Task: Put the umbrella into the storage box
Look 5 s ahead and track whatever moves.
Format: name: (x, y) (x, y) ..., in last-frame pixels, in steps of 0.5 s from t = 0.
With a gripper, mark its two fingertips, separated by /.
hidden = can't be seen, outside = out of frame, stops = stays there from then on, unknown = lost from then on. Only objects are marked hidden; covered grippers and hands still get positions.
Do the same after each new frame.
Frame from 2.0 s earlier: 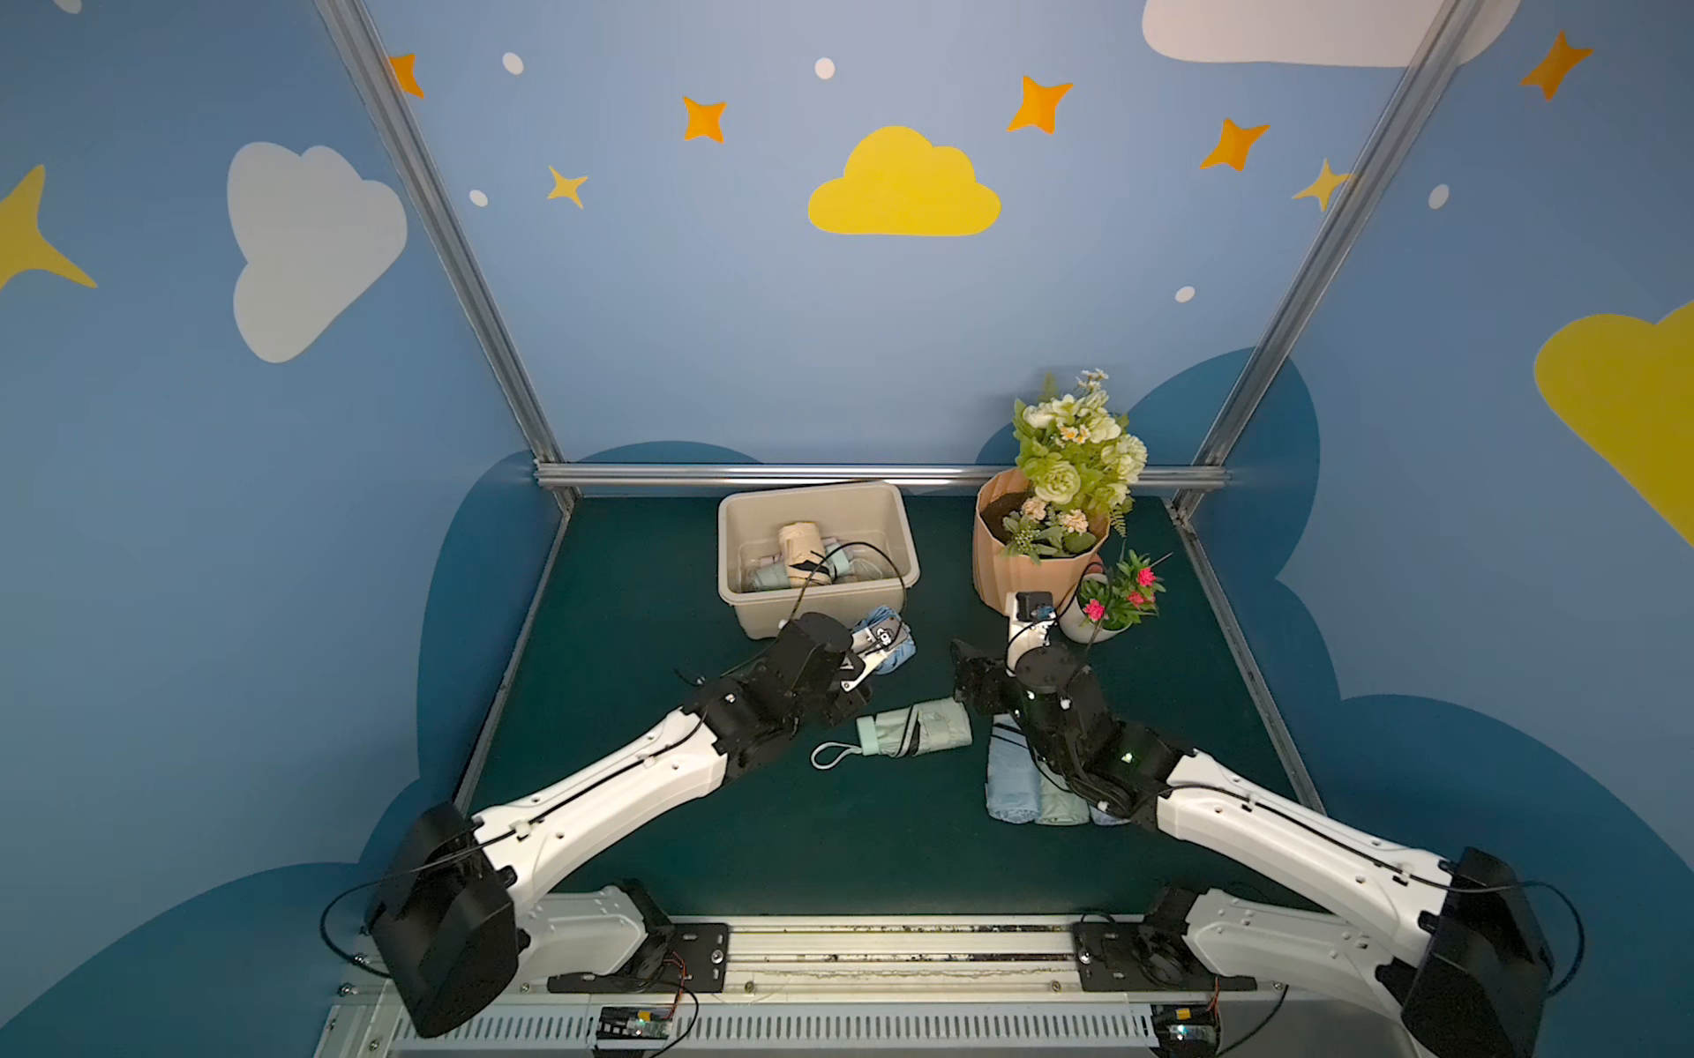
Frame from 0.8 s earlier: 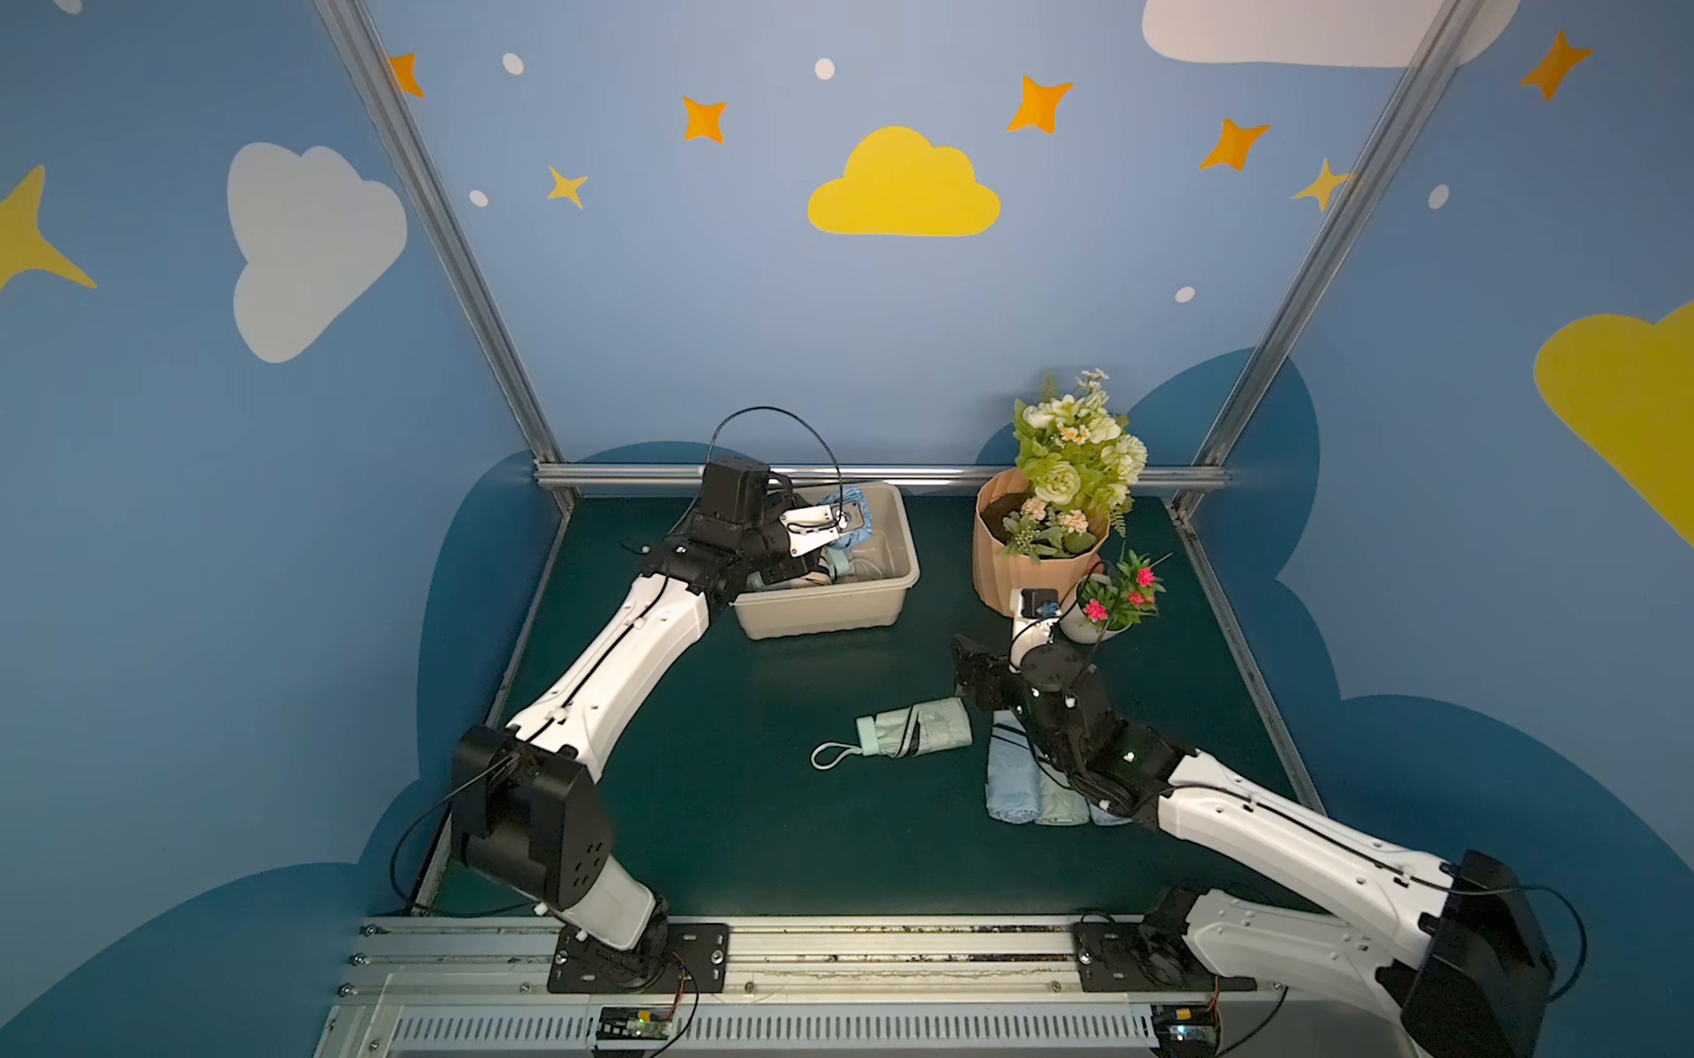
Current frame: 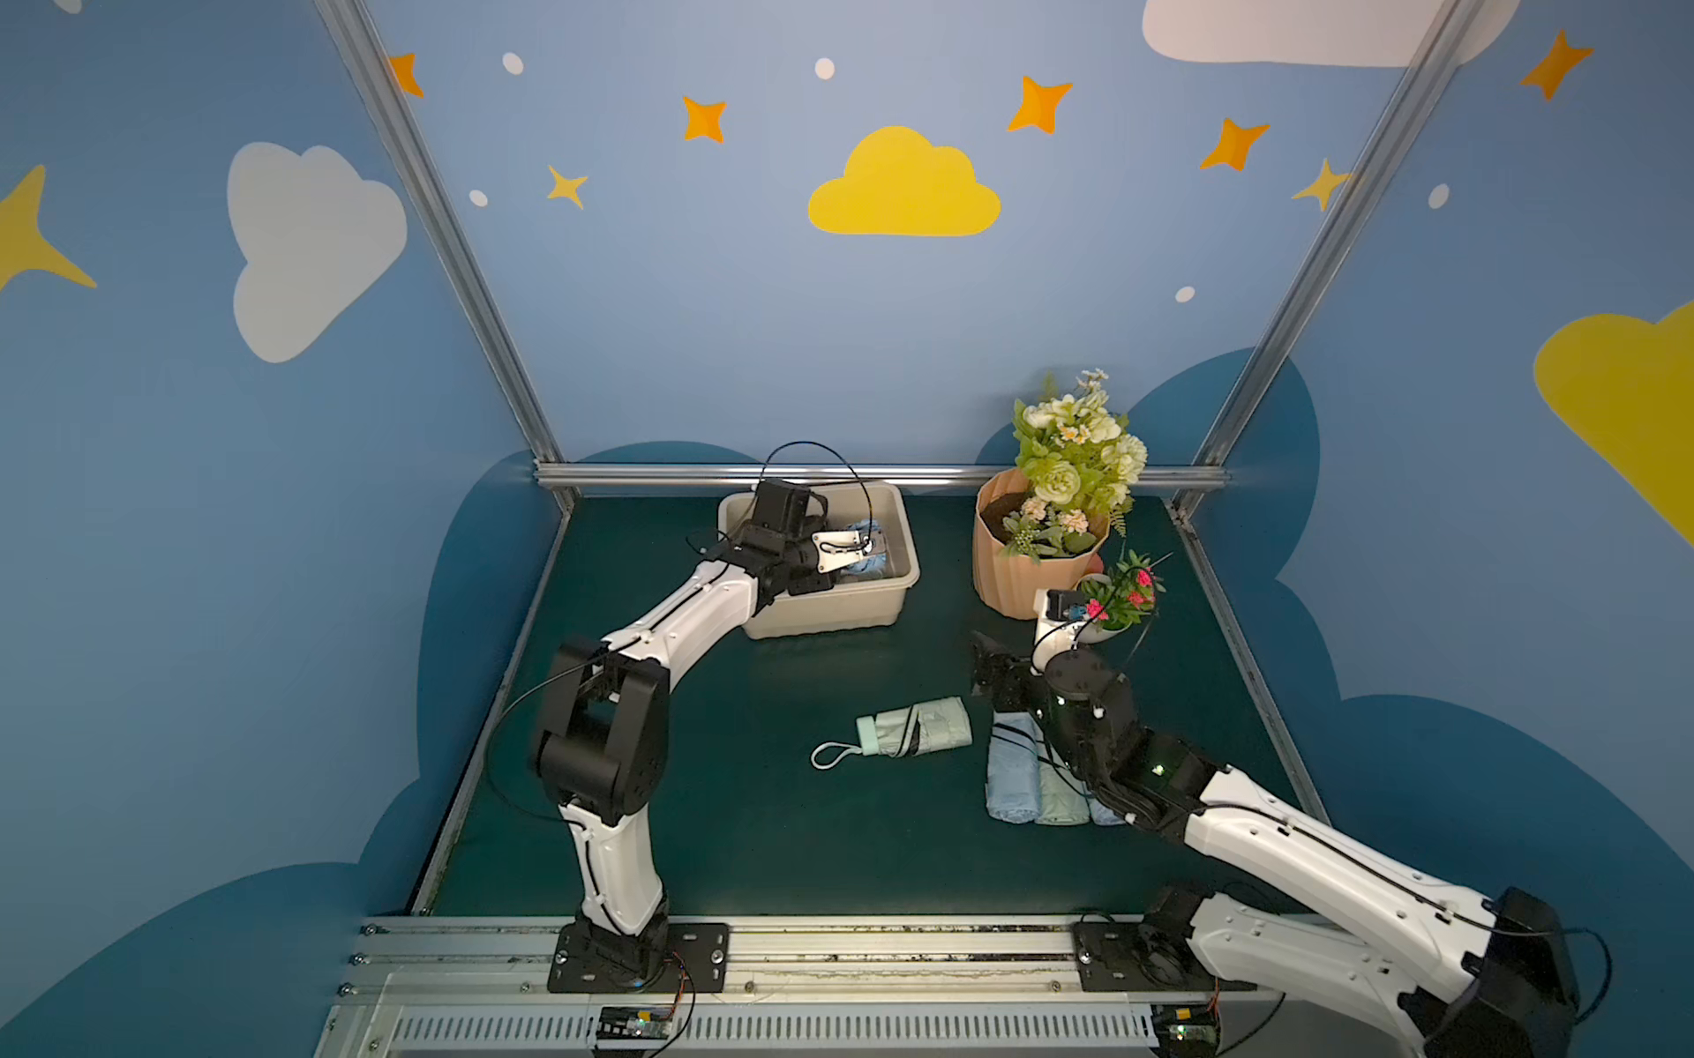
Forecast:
robot's left gripper: (830, 534)/(836, 560) (830, 510)/(844, 562) (802, 468)/(827, 529) (757, 481)/(810, 534) (705, 516)/(773, 547) (652, 544)/(727, 551) (644, 549)/(718, 550) (631, 551)/(706, 550) (621, 552)/(694, 549) stops
robot's right gripper: (976, 634)/(1037, 633) (975, 634)/(1035, 633) (971, 638)/(1030, 634) (919, 686)/(966, 642) (910, 744)/(920, 679) (912, 754)/(910, 691) (913, 749)/(909, 690) (903, 747)/(898, 691) (906, 757)/(901, 704) stops

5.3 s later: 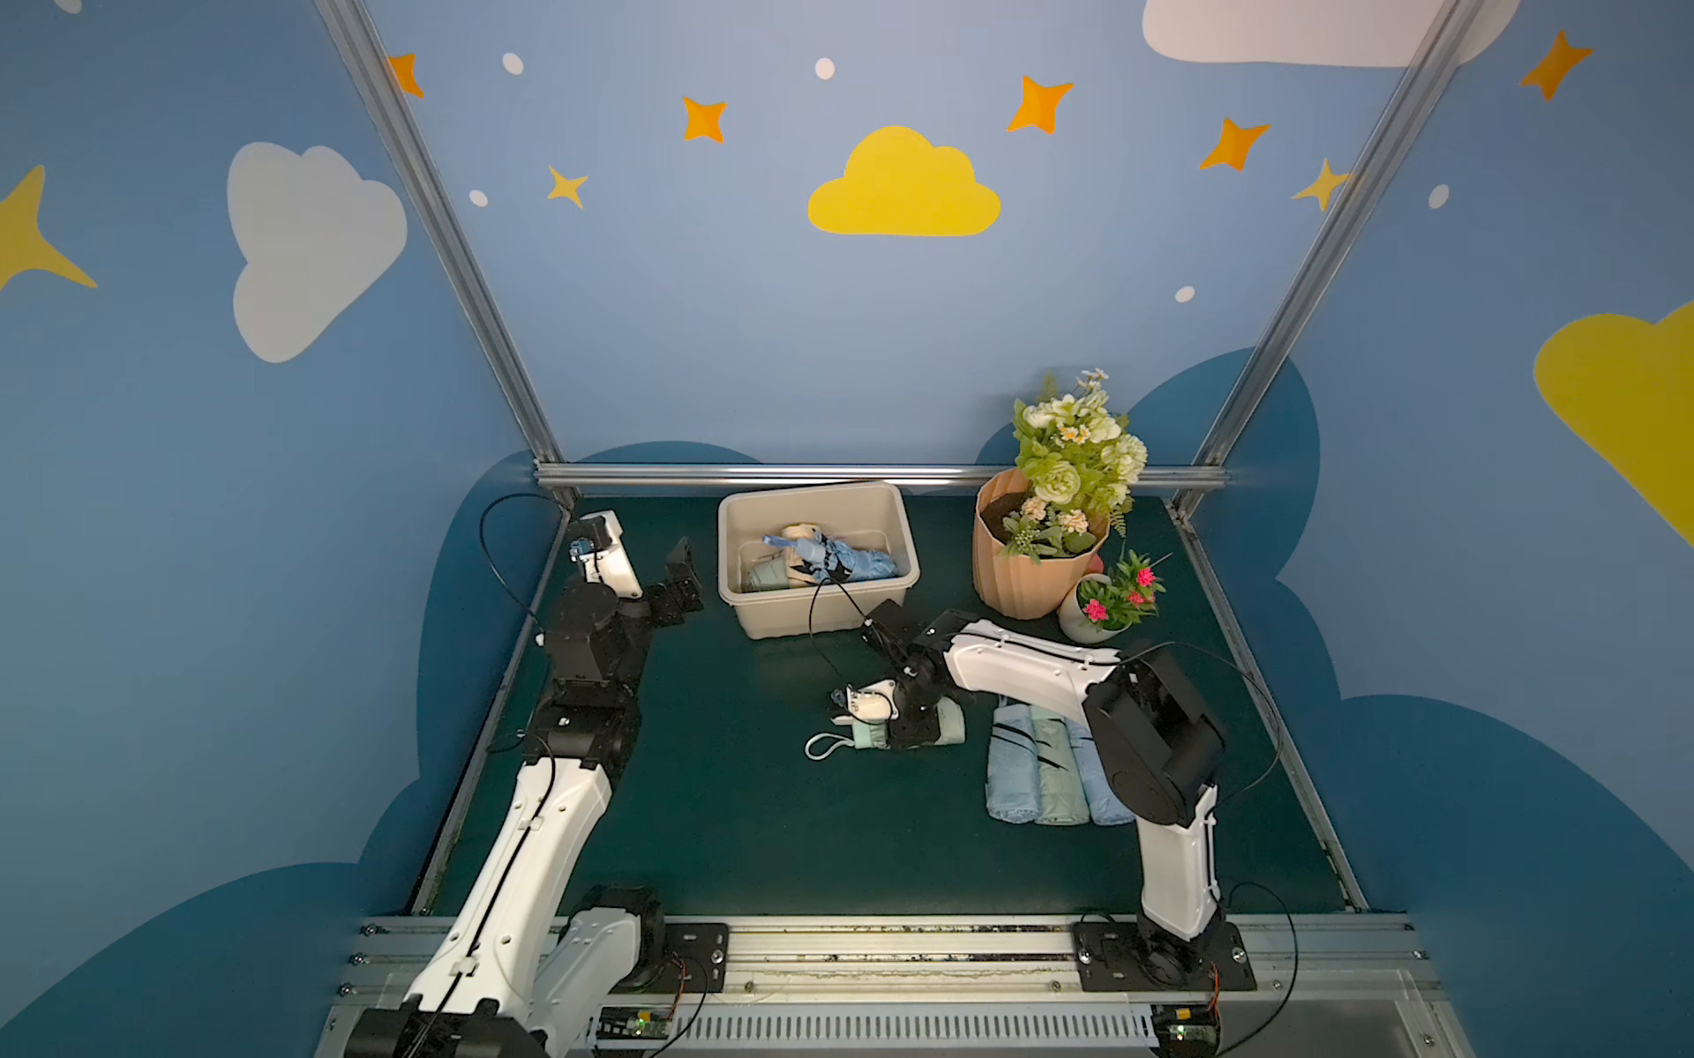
mint green folded umbrella: (908, 722) (898, 703) (888, 685) (860, 631) (823, 573) (811, 565) stops
robot's left gripper: (613, 555)/(682, 542) (595, 574)/(663, 553) (588, 604)/(650, 572) (595, 638)/(646, 596) (597, 653)/(645, 608) (599, 654)/(647, 609) (603, 652)/(652, 609) (607, 652)/(654, 610) (613, 657)/(658, 614) stops
robot's right gripper: (898, 746)/(894, 714) (889, 718)/(886, 685) (885, 697)/(882, 663) (858, 630)/(857, 595) (830, 579)/(831, 547) (818, 576)/(819, 534) (815, 584)/(820, 521) (862, 616)/(897, 560) (970, 697)/(1033, 687) (993, 758)/(1051, 750) (995, 765)/(1043, 757)

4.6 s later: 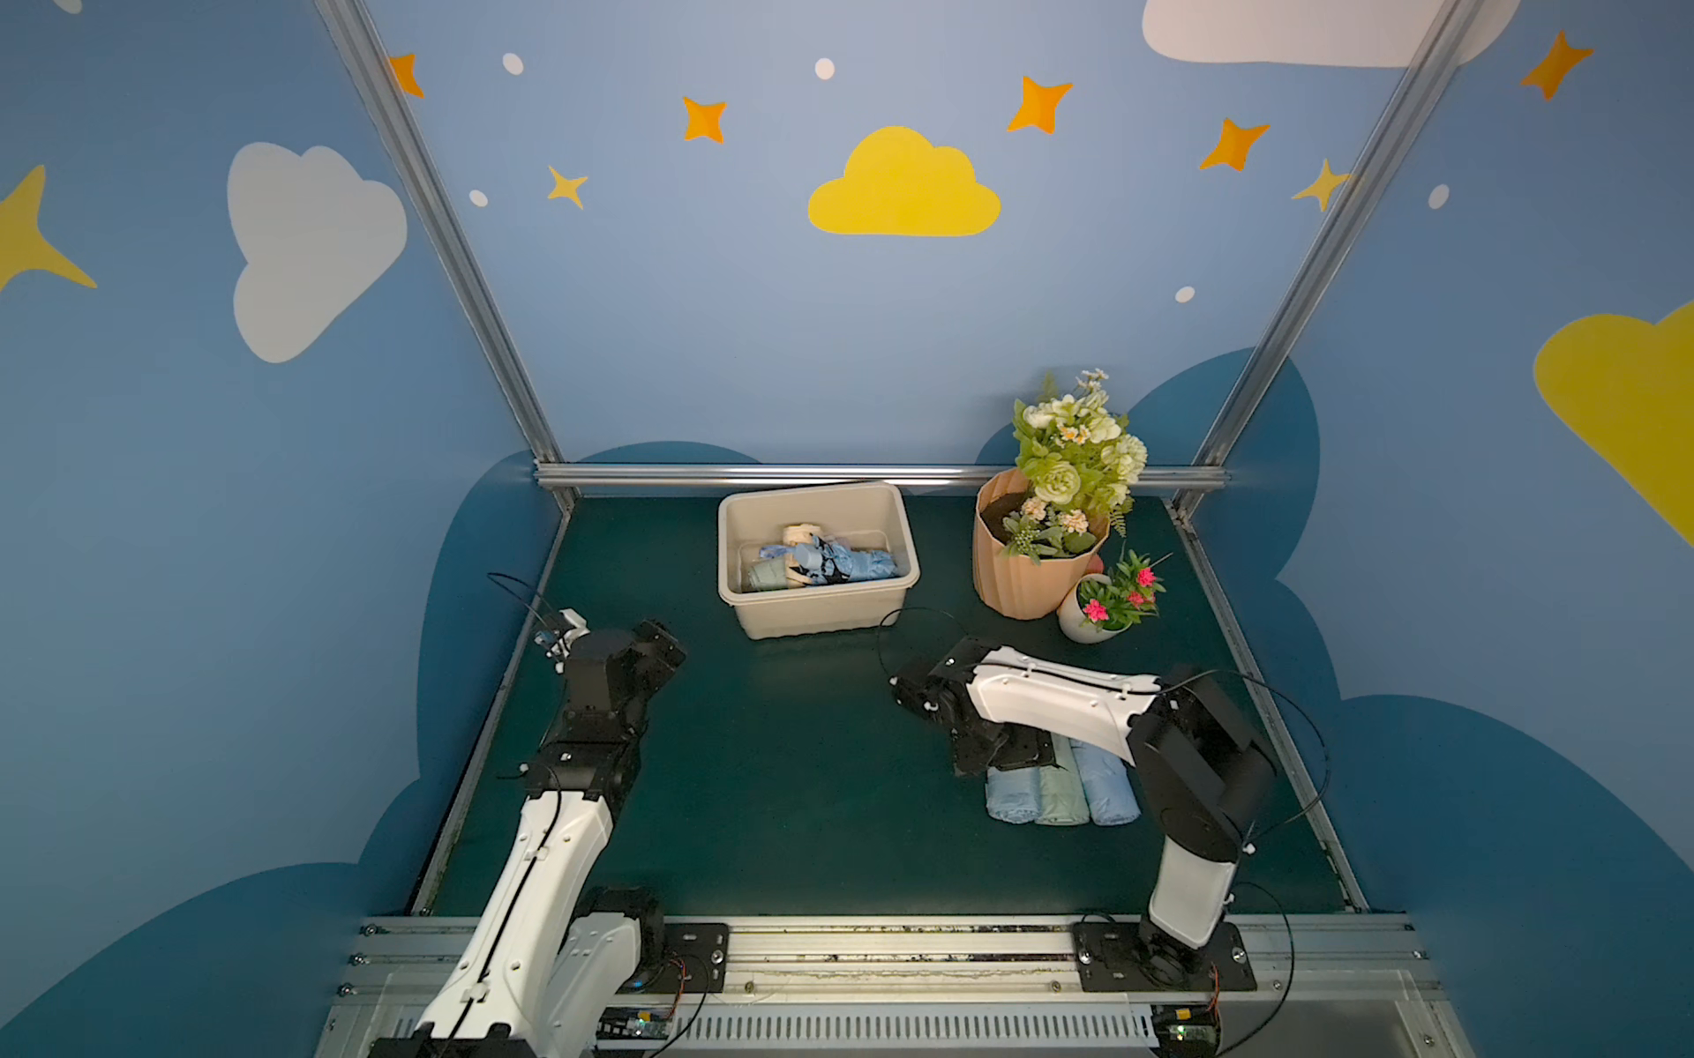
blue folded umbrella: (1011, 767) (1012, 767) (1013, 767) (1009, 743) (994, 676) (962, 587) (918, 524) (873, 510) (849, 547) (845, 566) (847, 566)
robot's right gripper: (994, 763)/(1049, 754) (996, 766)/(1043, 758) (1001, 769)/(1039, 763) (1002, 756)/(1036, 751) (986, 680)/(1019, 677) (950, 603)/(978, 591) (919, 535)/(939, 510) (884, 527)/(892, 497) (861, 555)/(862, 524) (847, 573)/(845, 514) (875, 550)/(902, 490)

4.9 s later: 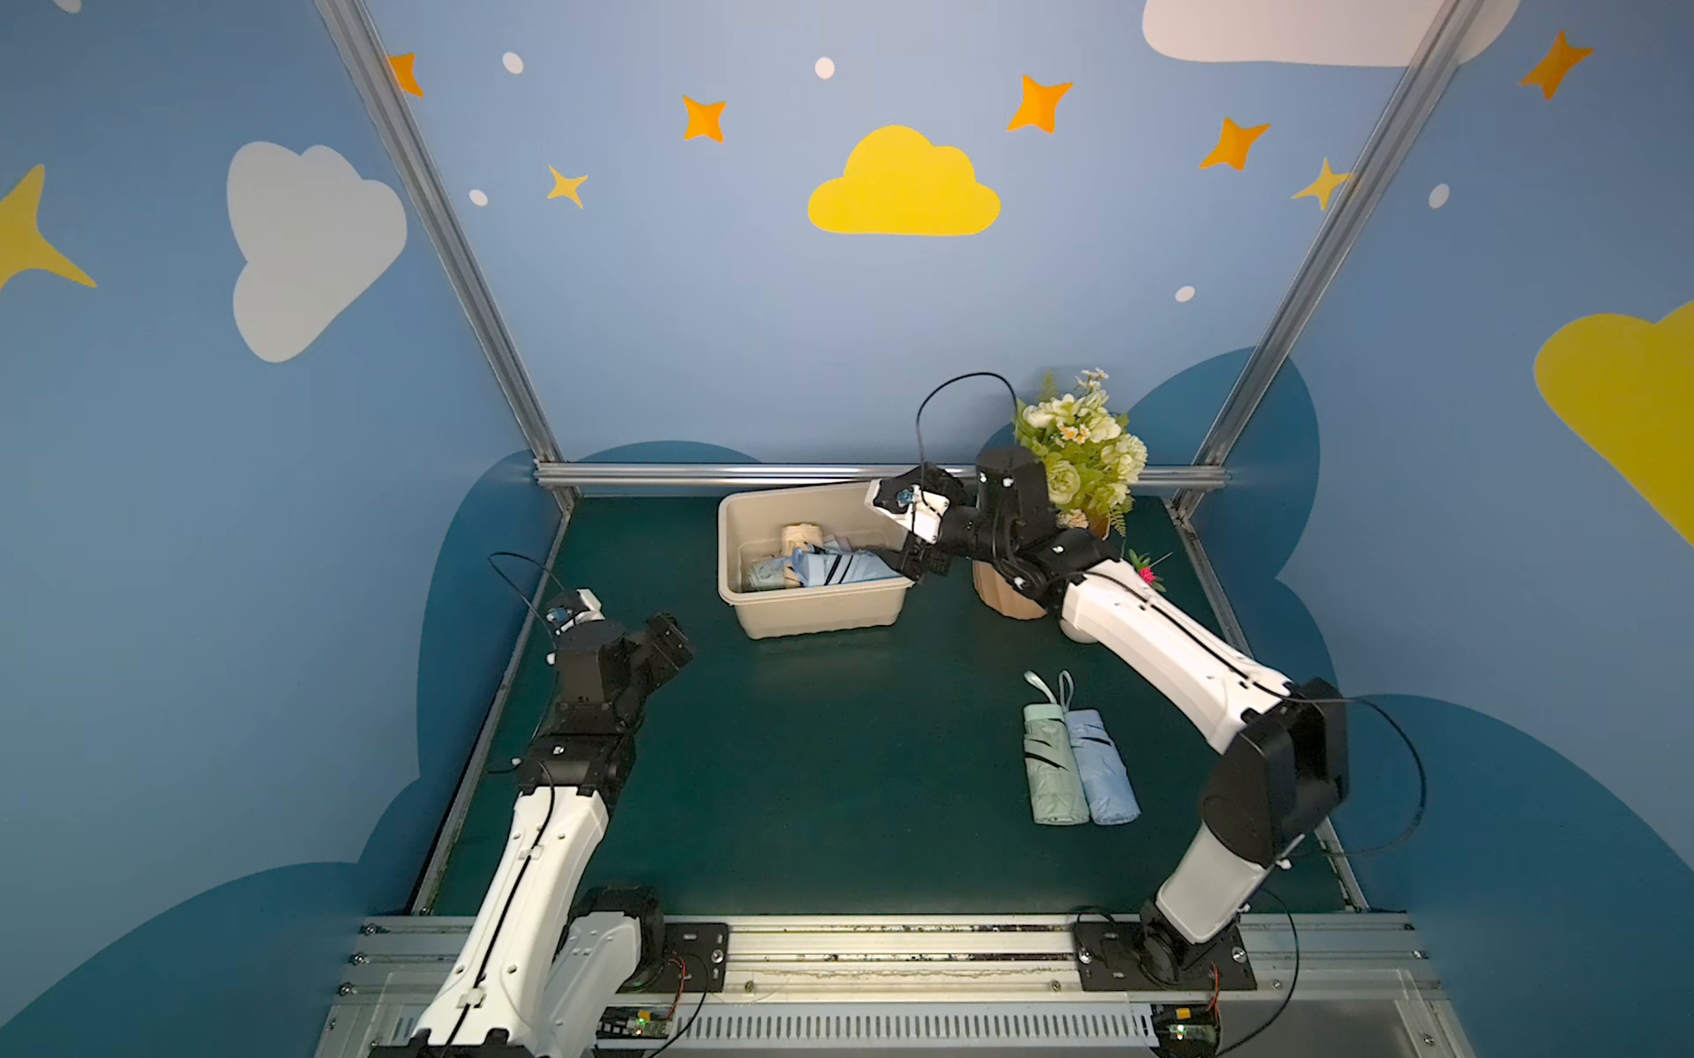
mint green folded umbrella: (1053, 767) (1053, 767) (1053, 767) (1053, 767) (1053, 767) (1053, 767) (997, 708) (941, 650) (888, 612) (862, 626) (856, 620)
robot's left gripper: (620, 654)/(671, 618) (625, 645)/(674, 610) (639, 666)/(682, 627) (651, 677)/(690, 637) (652, 678)/(691, 638) (651, 677)/(691, 637) (658, 658)/(699, 622) (768, 621)/(805, 608) (835, 618)/(863, 620) (845, 614)/(869, 614) (848, 612)/(862, 611)
robot's right gripper: (867, 549)/(889, 487) (969, 621)/(1024, 605) (1025, 760)/(1085, 764) (1020, 779)/(1080, 778) (1029, 789)/(1088, 787) (1035, 797)/(1080, 796) (1012, 771)/(1046, 764) (929, 685)/(957, 678) (873, 655)/(897, 645) (852, 670)/(876, 659) (850, 663)/(876, 650)

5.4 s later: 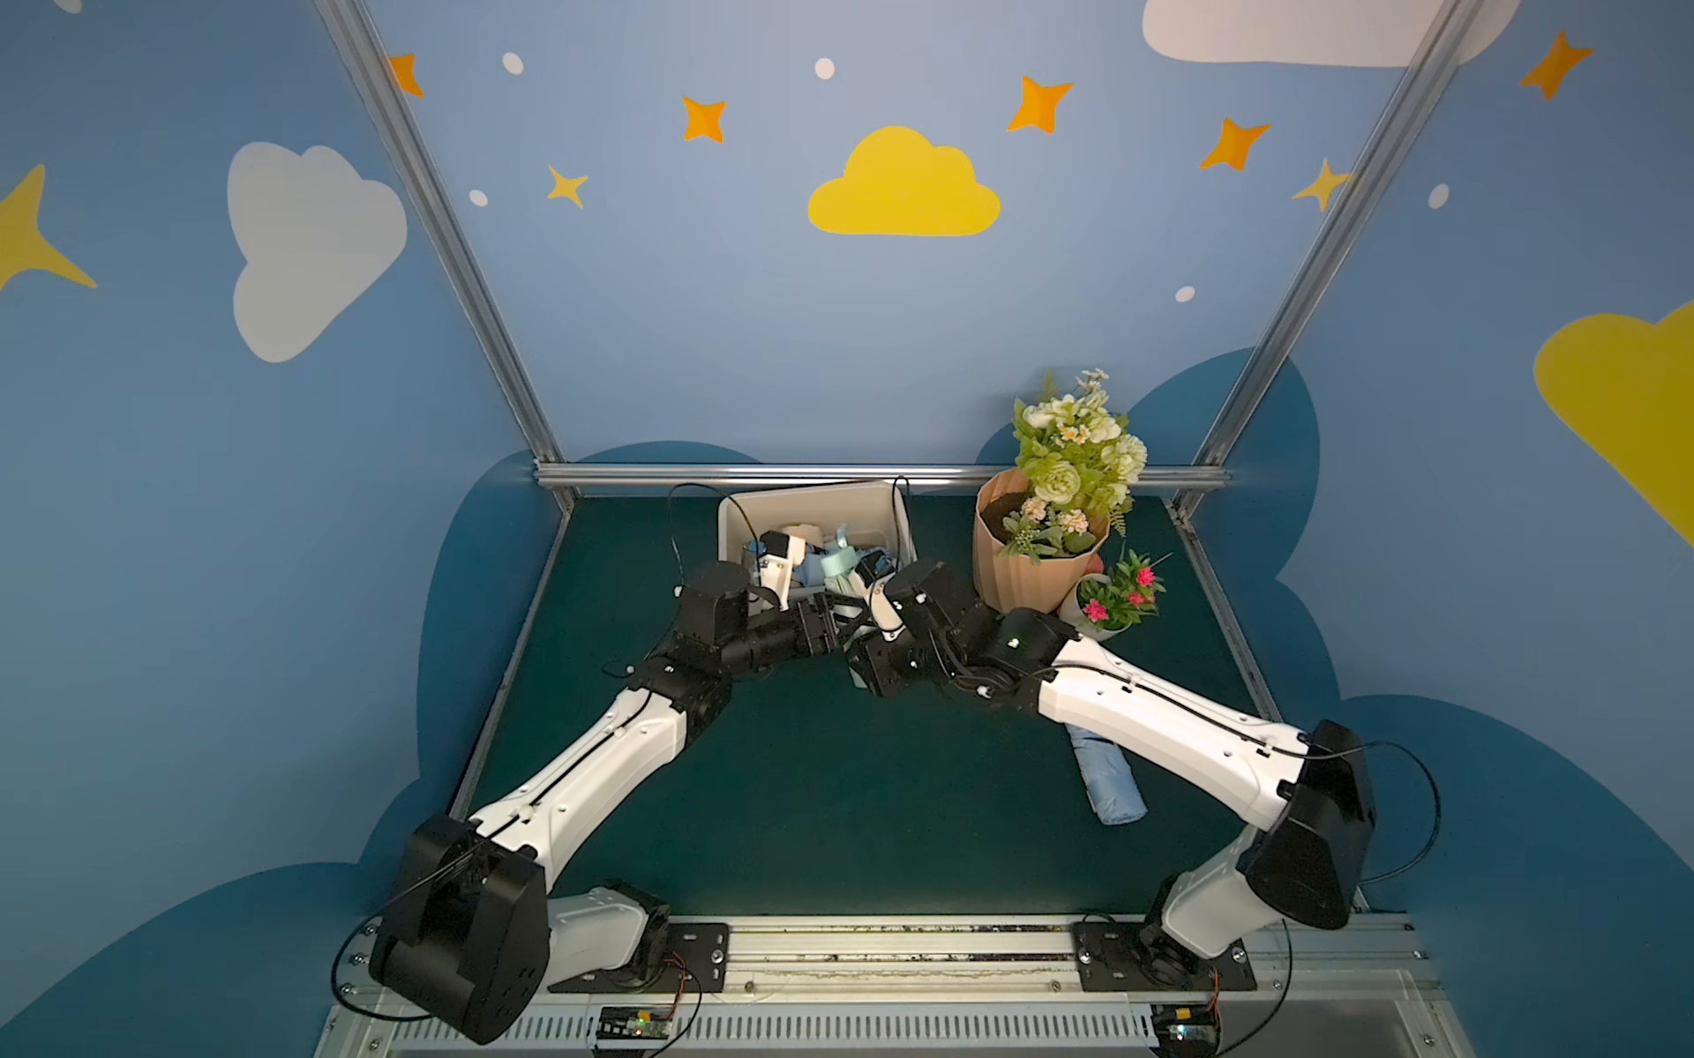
mint green folded umbrella: (852, 616) (840, 616) (796, 531) (832, 539) stops
blue folded umbrella: (1106, 767) (1106, 767) (1106, 767) (1106, 767) (1106, 767) (1106, 767) (1106, 767) (1106, 767) (1106, 767) (1094, 763) (1075, 746)
robot's left gripper: (843, 612)/(870, 606) (841, 608)/(849, 606) (791, 505)/(804, 509) (846, 527)/(851, 540) (834, 516)/(835, 528) (832, 494)/(840, 543) (814, 450)/(850, 510) (790, 511)/(848, 548) (751, 518)/(816, 540) (743, 524)/(807, 542) (721, 525)/(788, 538)
robot's right gripper: (849, 656)/(876, 642) (837, 655)/(888, 629) (890, 645)/(953, 626) (920, 647)/(985, 634) (932, 645)/(997, 634) (947, 643)/(1013, 634) (1007, 662)/(1075, 660) (1069, 745)/(1139, 767) (1080, 758)/(1146, 786) (1066, 764)/(1121, 780) (1053, 761)/(1089, 767)

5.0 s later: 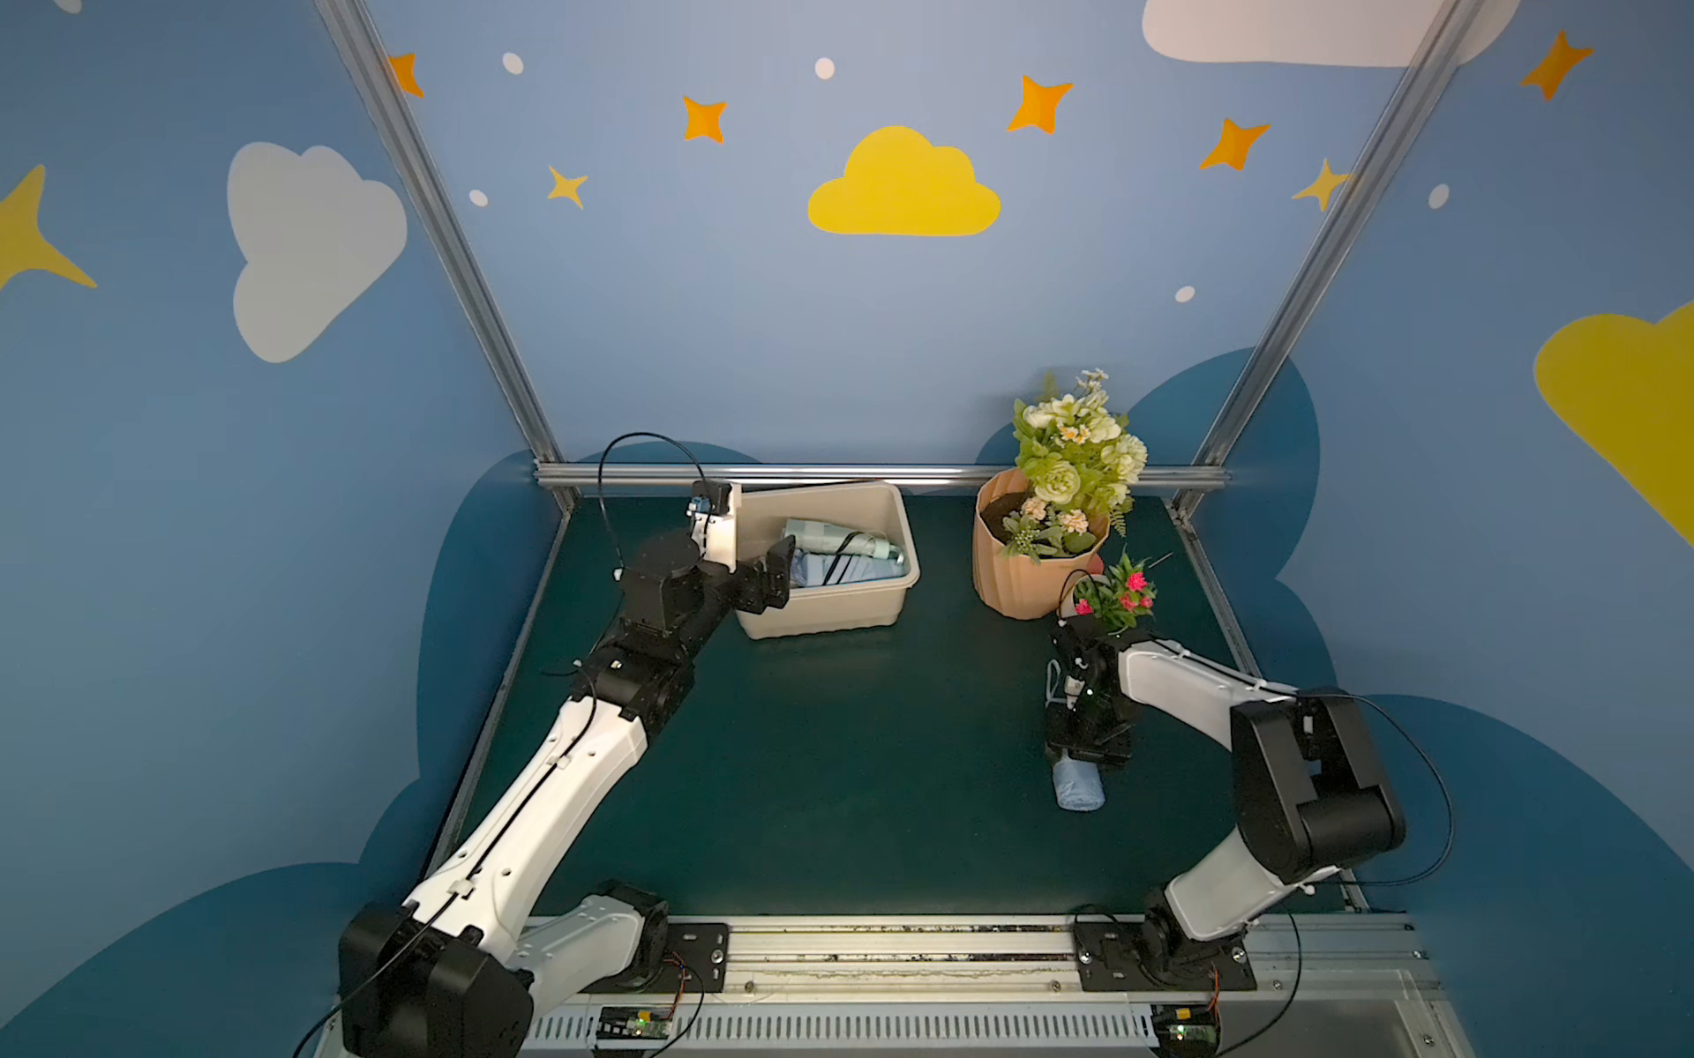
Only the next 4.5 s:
blue folded umbrella: (1075, 746) (1049, 677) (1001, 604) (895, 518) (854, 525) (842, 530) stops
robot's left gripper: (721, 525)/(788, 538) (692, 538)/(759, 540) (667, 565)/(732, 553) (648, 598)/(709, 576) (650, 647)/(705, 617) (649, 657)/(704, 625) (634, 661)/(690, 627) (613, 663)/(672, 632) (598, 663)/(657, 638) (629, 650)/(688, 638)
robot's right gripper: (1053, 761)/(1089, 767) (1047, 724)/(1078, 724) (990, 620)/(1014, 606) (907, 546)/(921, 522) (866, 523)/(873, 497) (843, 517)/(854, 462) (863, 516)/(900, 459) (1003, 631)/(1070, 609) (1166, 679)/(1238, 703) (1139, 670)/(1202, 691)

